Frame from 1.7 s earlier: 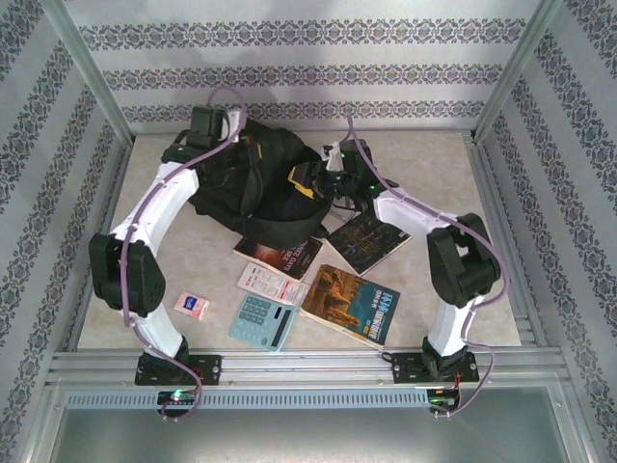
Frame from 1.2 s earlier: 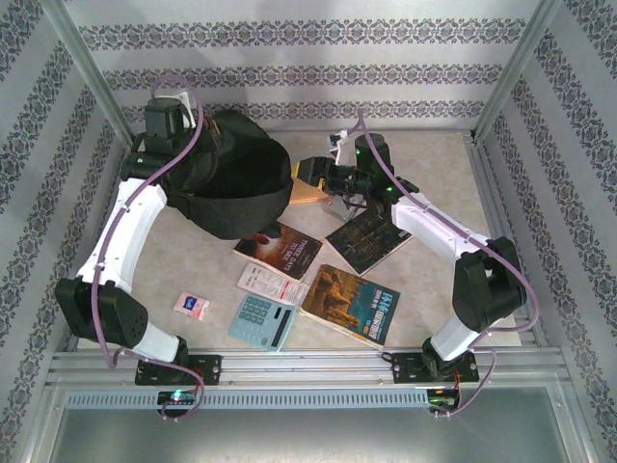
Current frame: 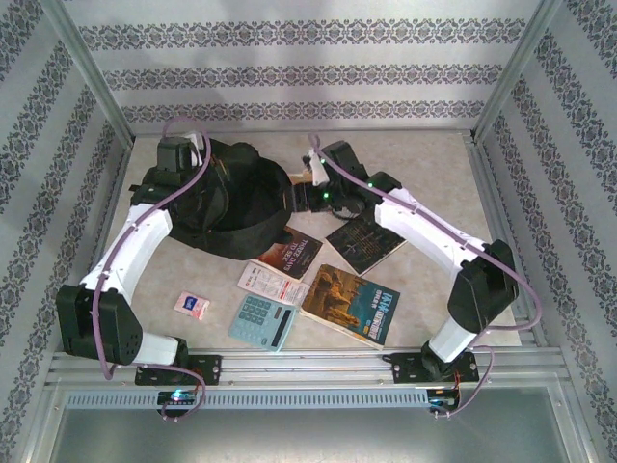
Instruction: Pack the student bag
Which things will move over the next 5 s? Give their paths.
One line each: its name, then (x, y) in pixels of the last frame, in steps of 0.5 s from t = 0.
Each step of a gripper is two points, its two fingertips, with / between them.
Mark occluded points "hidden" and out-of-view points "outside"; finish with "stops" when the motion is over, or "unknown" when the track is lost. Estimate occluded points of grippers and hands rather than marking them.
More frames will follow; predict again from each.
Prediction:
black backpack: (218, 199) (218, 198) (218, 197) (218, 197) (218, 197) (218, 197) (223, 199) (228, 202) (234, 205) (237, 207) (239, 207)
light blue calculator: (263, 322) (256, 319) (249, 317) (243, 315) (241, 316) (239, 317) (250, 285) (265, 244) (280, 203) (273, 194) (271, 189)
robot's left gripper: (218, 168)/(219, 168) (230, 173)/(231, 173) (230, 174)/(230, 174) (229, 173)/(230, 173) (229, 173)/(230, 173) (228, 173)/(229, 173) (230, 172)/(231, 172) (235, 166)/(236, 166) (239, 170)/(241, 170) (246, 180)/(256, 175) (255, 157)/(269, 155)
robot's right gripper: (288, 201)/(305, 200) (297, 310)/(318, 310) (278, 323)/(297, 323) (255, 284)/(269, 285) (263, 301)/(278, 299) (260, 310)/(265, 309) (275, 291)/(276, 291) (307, 220)/(308, 221) (301, 205)/(302, 206) (294, 198)/(295, 199) (289, 192)/(290, 192)

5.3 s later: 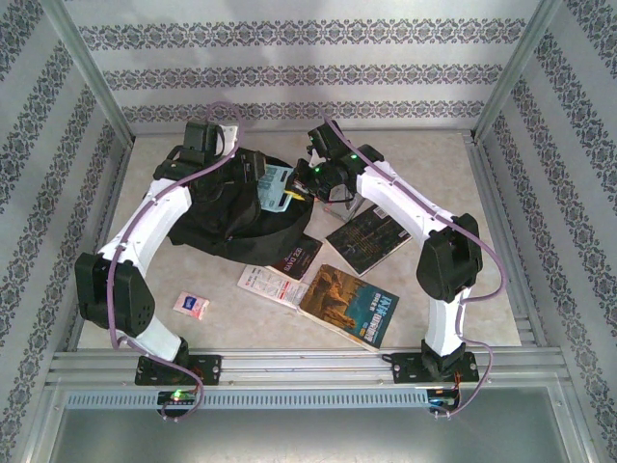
light blue calculator: (270, 187) (268, 189) (266, 191) (268, 202) (260, 192) hidden hidden hidden hidden hidden hidden
robot's left gripper: (246, 167)/(263, 167) (235, 170)/(261, 166) (239, 174)/(254, 170) (239, 160)/(240, 160) (247, 161)/(249, 160) (245, 153)/(246, 152) (247, 164)/(248, 164) (249, 177)/(250, 177) (236, 172)/(237, 172) stops
robot's right gripper: (288, 192)/(289, 193) (286, 193)/(287, 194) (283, 195)/(284, 196) (293, 212)/(294, 213) (270, 191)/(271, 192) (235, 173)/(251, 187) (257, 182)/(274, 184) (228, 277)/(238, 256) (211, 316)/(217, 284) (203, 327)/(206, 294) (193, 319)/(198, 292)

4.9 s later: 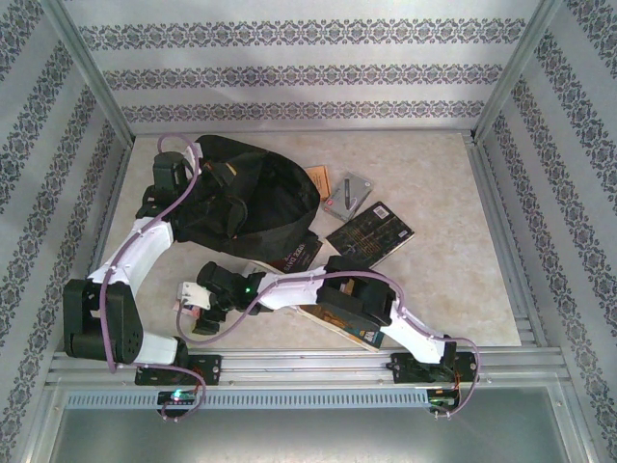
black backpack: (238, 198) (238, 198) (238, 198) (233, 200) (228, 204) (234, 208) (241, 211) (234, 211) (224, 210) stops
pink tissue pack: (191, 305) (195, 306) (223, 279) (261, 222) (265, 194) (262, 201) (260, 208) (250, 208) (238, 207) stops
robot's left gripper: (233, 172)/(234, 171) (233, 173)/(234, 172) (235, 169)/(236, 168) (231, 164)/(232, 163) (237, 163)/(238, 163) (244, 161)/(245, 161) (238, 171)/(239, 170) (214, 171)/(216, 170) stops
robot's right gripper: (195, 323)/(200, 293) (200, 314)/(203, 298) (228, 290)/(232, 277) (271, 233)/(279, 223) (264, 209)/(273, 198) (243, 209)/(261, 189) (268, 193)/(291, 174) (321, 181)/(344, 178) (342, 172)/(367, 179) (344, 182)/(371, 195) (334, 184)/(360, 199)

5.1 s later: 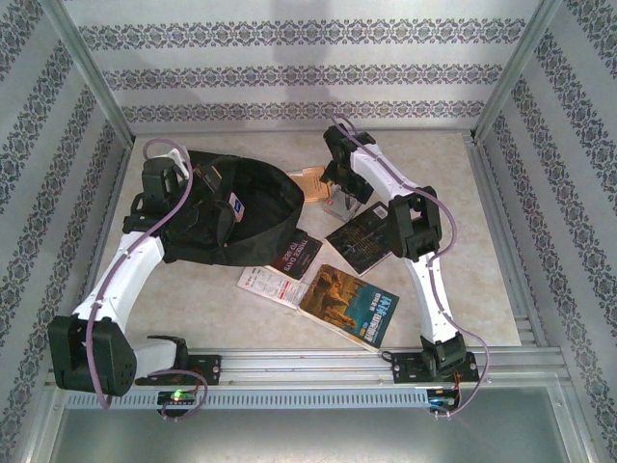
gray pen box: (348, 196) (349, 196) (350, 196) (350, 196) (350, 193) (345, 185) (311, 205) (306, 204) (304, 204) (288, 193) (286, 180)
robot's left gripper: (215, 173)/(217, 173) (217, 172)/(218, 172) (217, 173)/(218, 172) (217, 173)/(218, 172) (220, 174)/(221, 173) (248, 181)/(260, 175) (264, 186)/(285, 179) (283, 195)/(295, 189) (288, 190)/(294, 186) (271, 182)/(273, 176) (270, 171)/(271, 165)
robot's right gripper: (335, 185)/(361, 199) (338, 186)/(365, 200) (342, 189)/(366, 206) (339, 192)/(361, 211) (340, 192)/(360, 207) (337, 171)/(362, 180) (299, 216)/(323, 209) (290, 217)/(312, 209) (287, 216)/(315, 206) (323, 192)/(345, 202) (302, 184)/(308, 202)

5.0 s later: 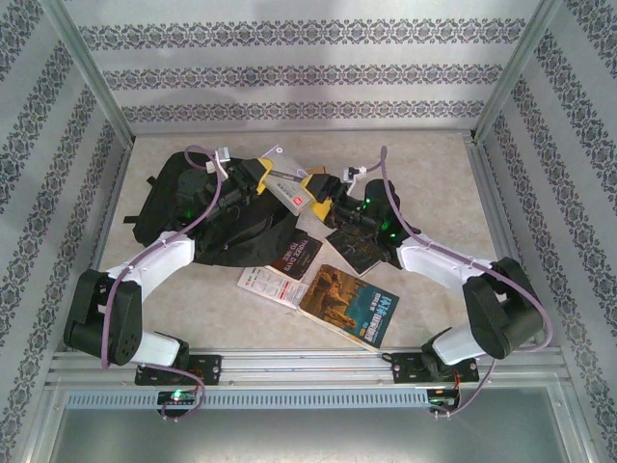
black backpack: (218, 211) (218, 211) (218, 211) (218, 211) (219, 211) (221, 211) (238, 223) (241, 232) (236, 228) (233, 224) (221, 220)
pink tissue pack: hidden hidden hidden hidden hidden hidden (256, 225) (261, 236) hidden hidden hidden
gray pen box: (286, 180) (286, 179) (298, 185) (333, 196) (350, 203) (340, 204) (312, 211) (281, 223) (257, 232) (235, 230) hidden
robot's left gripper: (270, 171)/(271, 165) (270, 171)/(270, 164) (270, 184)/(273, 168) (263, 179)/(287, 176) (268, 205)/(291, 214) (272, 207)/(273, 207) (250, 183)/(251, 183) (247, 197)/(248, 197) (244, 191)/(245, 192) (254, 187)/(255, 188) (234, 177)/(236, 177)
robot's right gripper: (302, 183)/(309, 202) (302, 183)/(303, 192) (318, 187)/(320, 194) (355, 195)/(359, 201) (367, 205)/(372, 212) (364, 206)/(369, 212) (327, 210)/(333, 214) (290, 213)/(296, 219) (271, 226)/(279, 232) (240, 219)/(249, 227) (214, 208)/(234, 221)

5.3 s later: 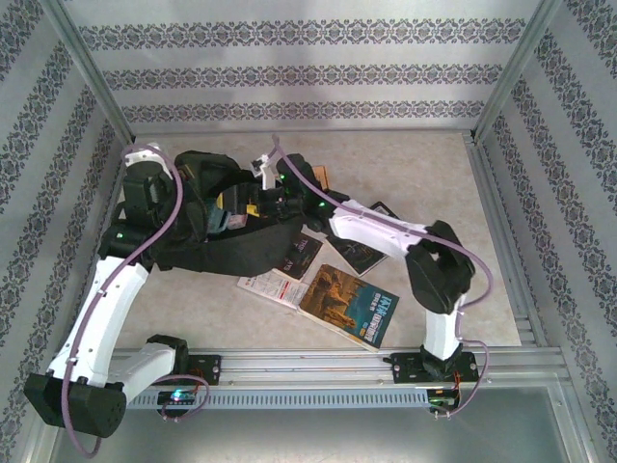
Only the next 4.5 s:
pink tissue pack: (236, 218) (222, 208) (224, 205) hidden hidden hidden hidden hidden hidden hidden
white box with red print: (273, 286) (273, 286) (273, 286) (273, 286) (274, 289) (276, 298) (277, 302) (275, 300) (271, 294) (275, 287)
black book: (370, 237) (370, 237) (370, 237) (370, 237) (374, 234) (382, 227) stops
teal and orange illustrated book: (348, 307) (348, 307) (348, 307) (348, 307) (354, 305) (369, 300) (375, 298) stops
robot's left gripper: (183, 170)/(184, 170) (184, 166)/(185, 165) (227, 197)/(239, 193) (226, 219)/(244, 215) (231, 282)/(250, 275) (231, 295)/(252, 285) (234, 297)/(255, 287) (235, 297)/(255, 286) (240, 295)/(253, 286) (250, 282)/(252, 281)
robot's right gripper: (219, 203)/(239, 208) (267, 198)/(290, 200) (328, 263)/(349, 261) (297, 296)/(314, 286) (300, 325)/(309, 317) (321, 291)/(330, 286) (306, 298)/(316, 294) (300, 300)/(307, 299) (292, 299)/(298, 298) (290, 297)/(300, 296)

